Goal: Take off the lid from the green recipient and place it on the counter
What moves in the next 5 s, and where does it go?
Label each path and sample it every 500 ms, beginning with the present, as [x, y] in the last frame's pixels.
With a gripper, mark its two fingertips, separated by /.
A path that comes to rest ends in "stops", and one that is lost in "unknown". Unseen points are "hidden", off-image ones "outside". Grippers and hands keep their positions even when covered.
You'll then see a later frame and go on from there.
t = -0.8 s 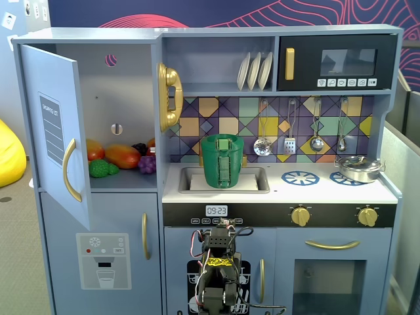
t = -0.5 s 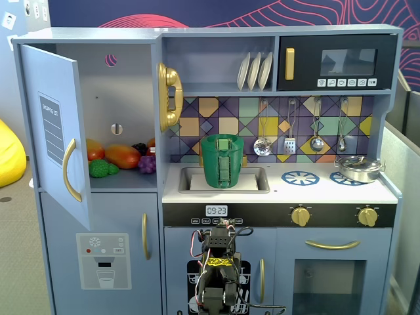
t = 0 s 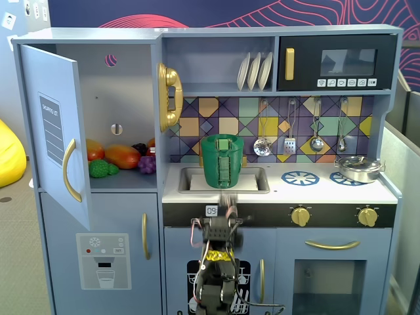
green round lid: [222, 142] [222, 142] [222, 142] [222, 142] [222, 142] [221, 136] [269, 129] [297, 157] [298, 170] [299, 179] [299, 179]
black robot gripper: [224, 218]/[232, 218] [213, 152]/[232, 152] [209, 142]/[235, 143] [211, 141]/[236, 142] [218, 144]/[230, 144] [217, 138]/[229, 138] [261, 133]/[272, 136] [288, 159]/[299, 163] [288, 170]/[299, 173] [278, 184]/[290, 186] [233, 209]/[243, 210]

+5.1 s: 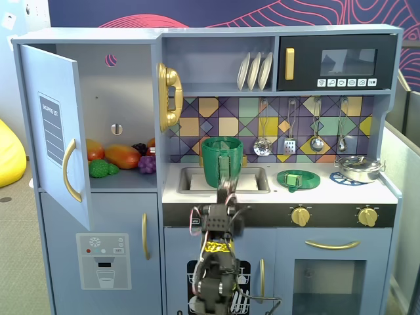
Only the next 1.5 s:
black robot gripper: [224, 214]/[234, 215] [223, 222]/[231, 222] [222, 229]/[228, 229] [221, 234]/[226, 234]

